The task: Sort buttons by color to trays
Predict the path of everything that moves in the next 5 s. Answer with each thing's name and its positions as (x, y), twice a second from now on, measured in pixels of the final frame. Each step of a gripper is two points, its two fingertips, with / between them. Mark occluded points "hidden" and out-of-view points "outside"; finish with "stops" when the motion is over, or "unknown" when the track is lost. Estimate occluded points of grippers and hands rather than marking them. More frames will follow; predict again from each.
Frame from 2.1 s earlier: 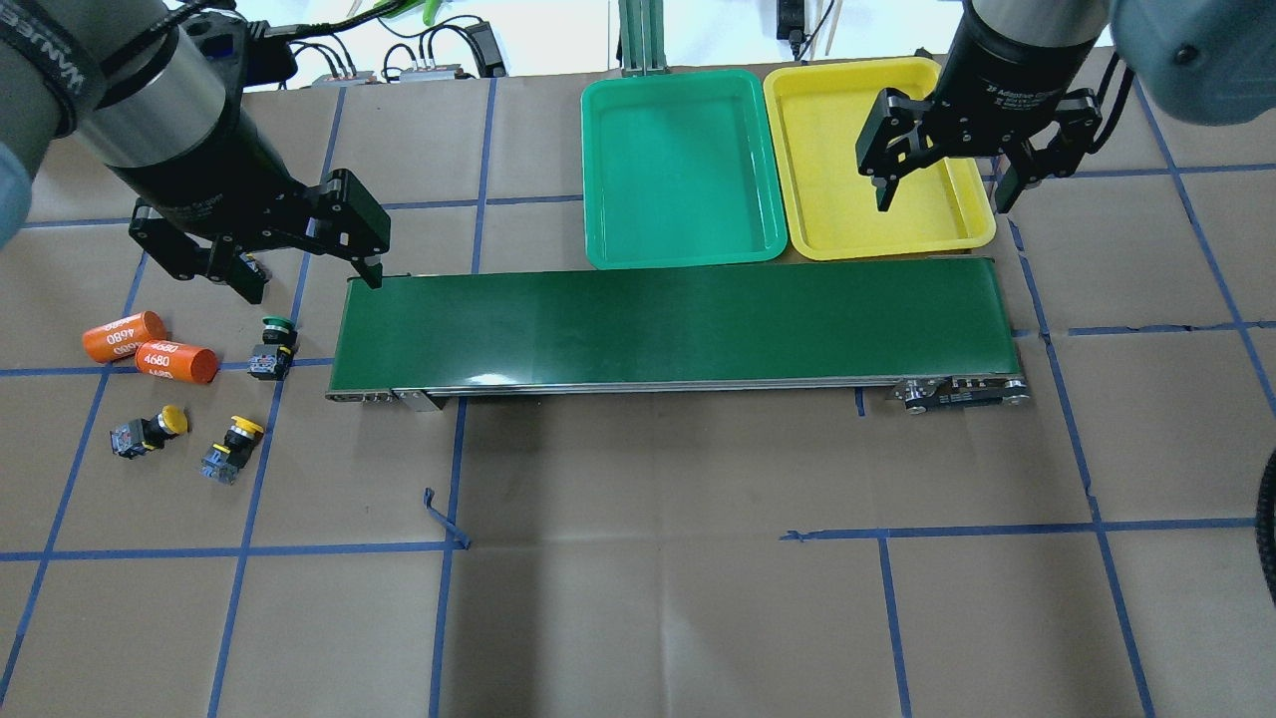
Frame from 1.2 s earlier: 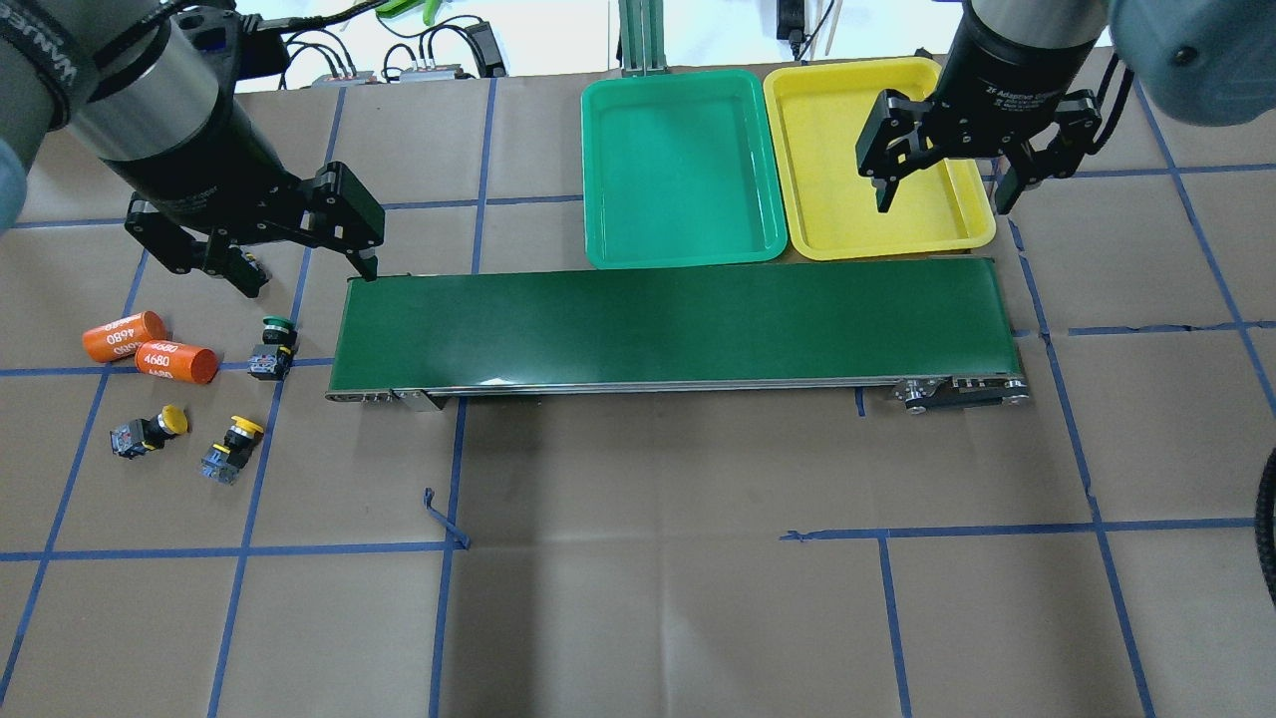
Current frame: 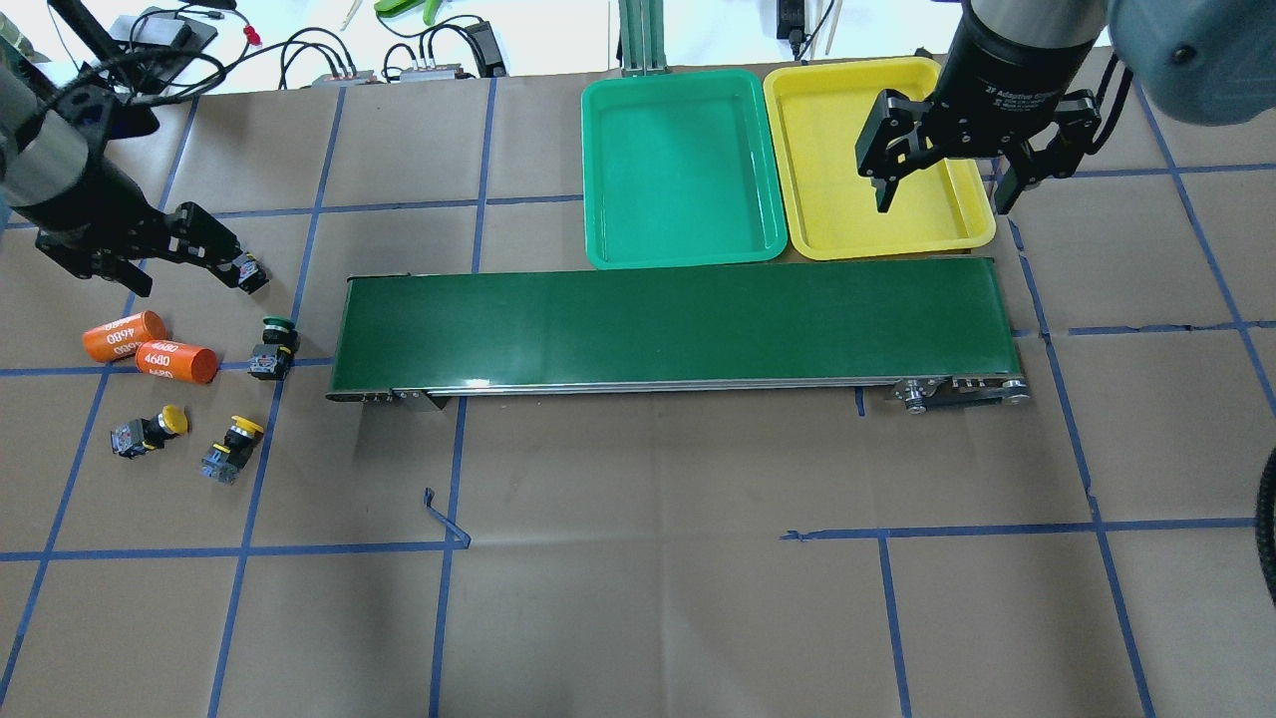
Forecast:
green push button: (273, 349) (273, 349) (273, 349) (271, 347) (269, 342) (266, 331) (314, 310) (372, 308) (405, 316) (435, 322) (469, 323)
robot's left gripper: (162, 301)/(240, 292) (216, 348)/(283, 342) (249, 369)/(311, 364) (245, 363)/(300, 357) (261, 358)/(289, 356) (262, 328)/(288, 336) (309, 297)/(318, 322) (372, 304)/(368, 332) (407, 311)/(400, 339) (410, 297)/(398, 348) (347, 288)/(342, 348)

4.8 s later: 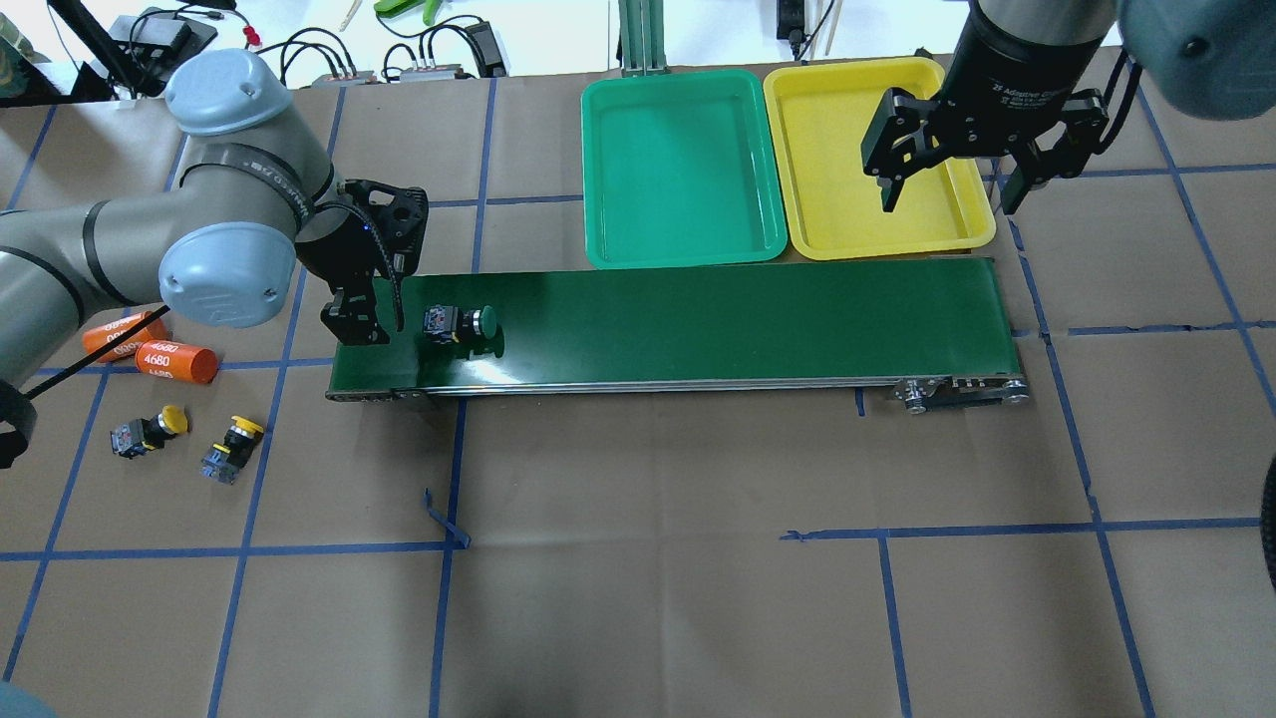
green push button: (461, 323) (480, 323) (529, 322) (576, 321) (616, 319) (655, 319) (697, 317) (739, 317) (781, 316) (821, 314) (861, 307)
yellow push button: (231, 449) (231, 449) (231, 449) (231, 449) (231, 449) (221, 430) (243, 366) (345, 345) (421, 335) (449, 330) (478, 330)
robot's left gripper: (390, 286)/(380, 345) (273, 305)/(282, 362) (202, 361)/(236, 399) (205, 427)/(250, 455) (206, 460)/(239, 477) (208, 455)/(227, 464) (210, 381)/(225, 397) (334, 337)/(339, 360) (408, 333)/(407, 357) (419, 322)/(418, 347) (380, 277)/(378, 338)
robot's right gripper: (891, 203)/(1000, 206) (890, 203)/(1000, 206) (892, 206)/(1000, 201) (895, 219)/(993, 192) (900, 239)/(974, 187) (897, 285)/(940, 219) (854, 305)/(877, 232) (805, 304)/(825, 233) (794, 310)/(813, 243) (807, 342)/(817, 278) (855, 329)/(858, 278)

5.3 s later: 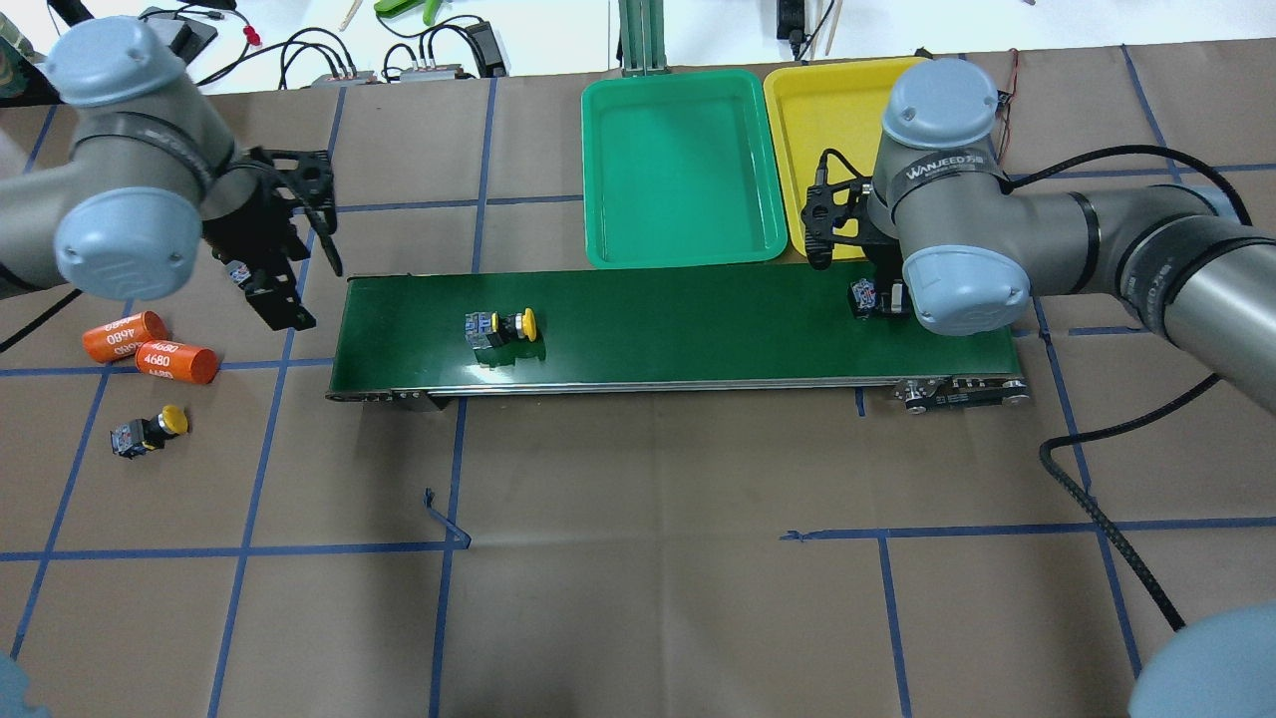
green push button: (883, 297) (903, 214) (837, 208) (768, 204) (716, 201) stops
yellow push button: (500, 329) (547, 327) (589, 326) (630, 324) (671, 323) (710, 322) (750, 321) (791, 320) (821, 321) (873, 295) (922, 254)
yellow push button: (148, 431) (148, 431) (148, 431) (148, 431) (152, 423) (174, 392) (195, 361) (274, 316) (358, 305) (420, 326) (460, 332)
robot's left gripper: (287, 267)/(296, 328) (181, 295)/(209, 342) (124, 357)/(152, 396) (139, 403)/(157, 447) (138, 432)/(153, 473) (137, 433)/(145, 455) (143, 384)/(150, 409) (259, 310)/(260, 339) (371, 300)/(367, 330) (418, 324)/(415, 353) (404, 297)/(399, 345)
robot's right gripper: (884, 307)/(884, 279) (900, 231)/(903, 201) (783, 175)/(789, 148) (721, 196)/(727, 172) (715, 202)/(728, 148) (775, 209)/(777, 149) (841, 286)/(835, 222) (834, 317)/(829, 251) (827, 335)/(822, 272) (845, 313)/(840, 275) (918, 292)/(915, 269)

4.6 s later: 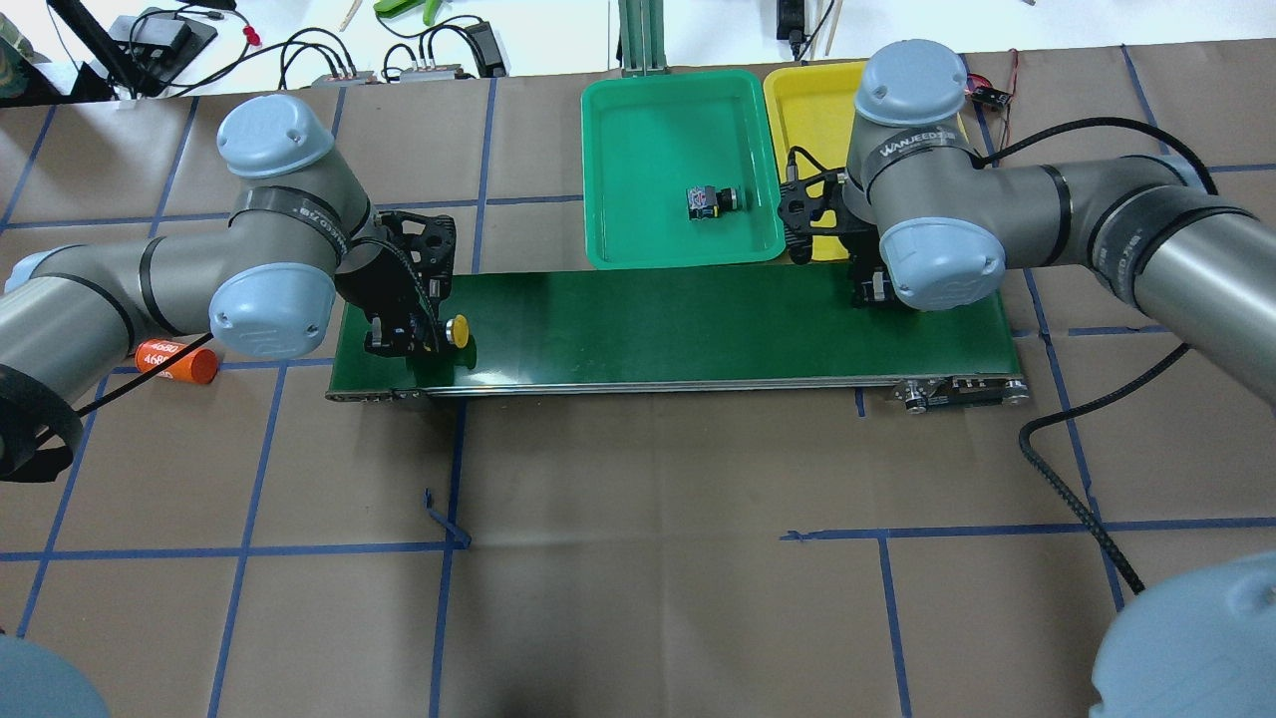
yellow push button: (887, 287) (933, 244) (979, 200) (935, 200) (886, 203) (848, 205) (849, 203) (849, 203) (849, 203) hidden hidden
yellow push button: (435, 333) (468, 331) (501, 329) (535, 328) (569, 326) (607, 325) (656, 323) (681, 323) (730, 321) (776, 320) (822, 318)
orange cylinder marked 4680: (175, 361) (175, 361) (175, 361) (175, 361) (175, 361) (175, 361) (176, 360) (178, 353) (217, 341) (314, 332) (406, 324)
robot's left gripper: (420, 324)/(416, 353) (388, 287)/(384, 342) (236, 292)/(247, 348) (175, 327)/(183, 381) (180, 333)/(168, 392) (186, 331)/(162, 389) (192, 337)/(172, 387) (187, 341)/(174, 373) (204, 320)/(192, 354) (310, 295)/(302, 329) (410, 314)/(405, 348)
robot's right gripper: (860, 303)/(856, 276) (929, 288)/(925, 265) (942, 211)/(939, 188) (862, 178)/(859, 158) (827, 196)/(823, 175) (830, 185)/(823, 128) (837, 212)/(830, 152) (826, 245)/(822, 179) (811, 308)/(807, 242) (809, 337)/(806, 270) (821, 336)/(815, 271)

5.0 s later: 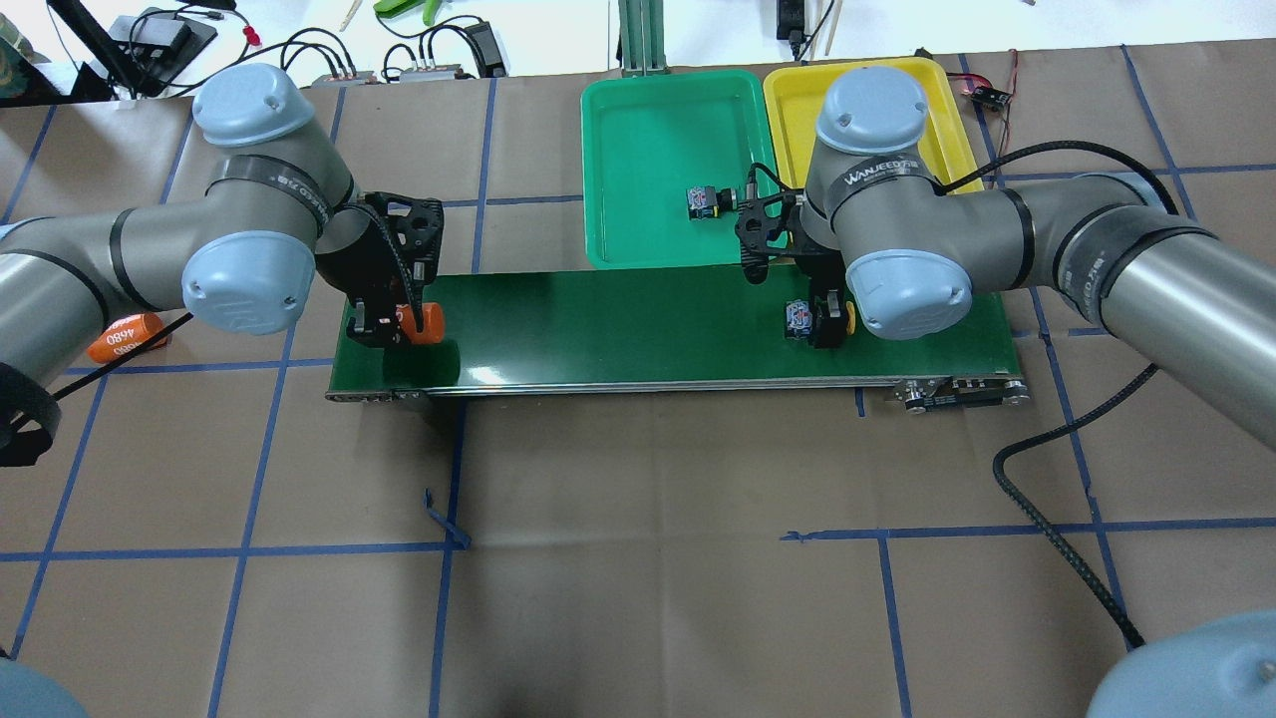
yellow push button: (819, 319) (857, 307) (883, 283) (881, 228) (880, 173) (873, 152) (861, 166) (855, 175) stops
orange cylinder marked 4680: (405, 323) (426, 331) (451, 337) (487, 336) (522, 335) (559, 335) (602, 334) (646, 332) (687, 331) (727, 330) (766, 329)
orange cylinder marked 4680: (124, 335) (124, 335) (124, 335) (125, 336) (125, 337) (126, 337) (126, 337) (127, 335) (126, 321) (163, 289) (269, 272)
robot's left gripper: (407, 312)/(402, 346) (420, 326)/(415, 361) (378, 291)/(370, 355) (234, 296)/(240, 356) (137, 301)/(153, 355) (105, 291)/(116, 345) (110, 307)/(119, 359) (124, 321)/(131, 361) (123, 319)/(128, 347) (151, 278)/(152, 309) (274, 253)/(270, 286)
robot's right gripper: (818, 337)/(813, 272) (885, 317)/(880, 277) (912, 303)/(908, 275) (920, 249)/(918, 219) (907, 162)/(908, 134) (893, 162)/(894, 137) (879, 163)/(882, 123) (899, 127)/(907, 66) (920, 134)/(951, 73) (906, 184)/(988, 148) (881, 249)/(979, 241)

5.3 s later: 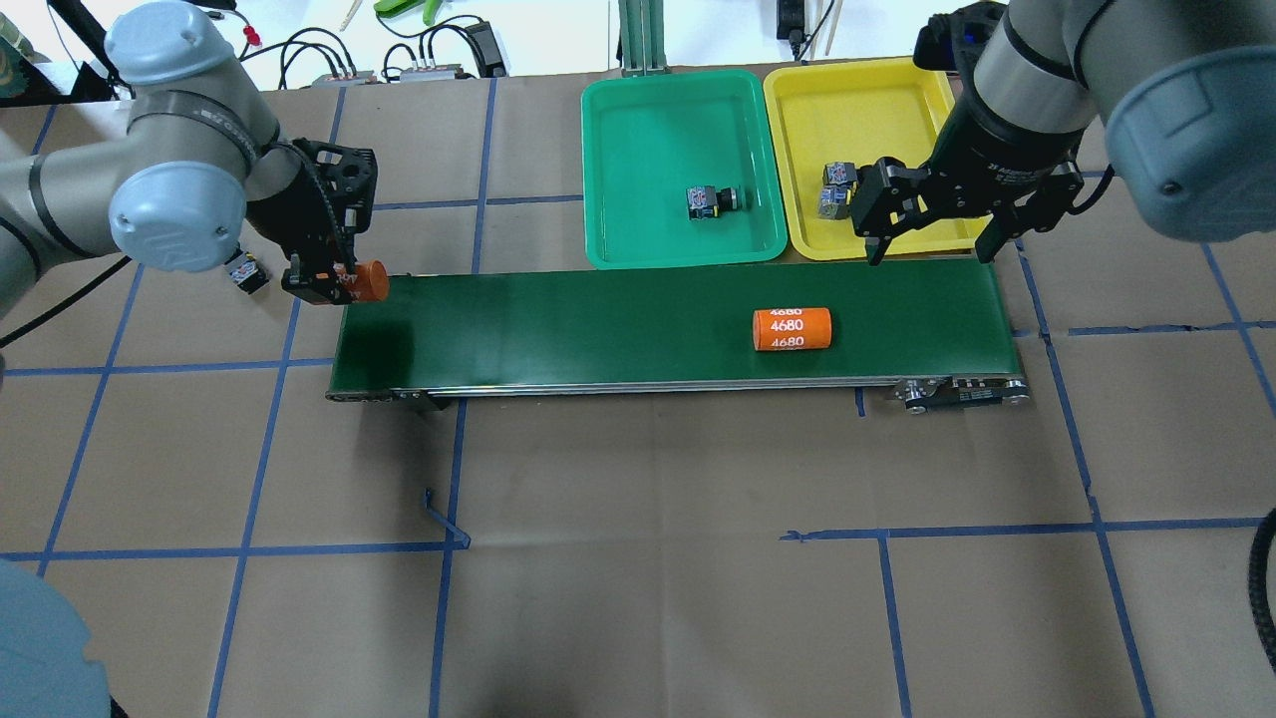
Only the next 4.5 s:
orange cylinder marked 4680: (792, 329) (832, 327) (873, 327) (917, 326) (961, 325) (1008, 326) (1068, 341) (1103, 349) stops
orange cylinder marked 4680: (349, 283) (407, 318) (428, 329) (465, 329) (504, 329) (545, 329) (585, 327) (625, 327) (667, 325) (711, 323)
robot's left gripper: (348, 270)/(343, 303) (409, 306)/(405, 339) (414, 314)/(411, 352) (343, 264)/(342, 326) (246, 241)/(235, 302) (238, 225)/(202, 280) (252, 235)/(214, 284) (261, 255)/(229, 295) (254, 263)/(236, 286) (254, 259)/(239, 283)
robot's right gripper: (876, 255)/(976, 253) (872, 256)/(974, 253) (872, 249)/(973, 248) (874, 220)/(977, 221) stops

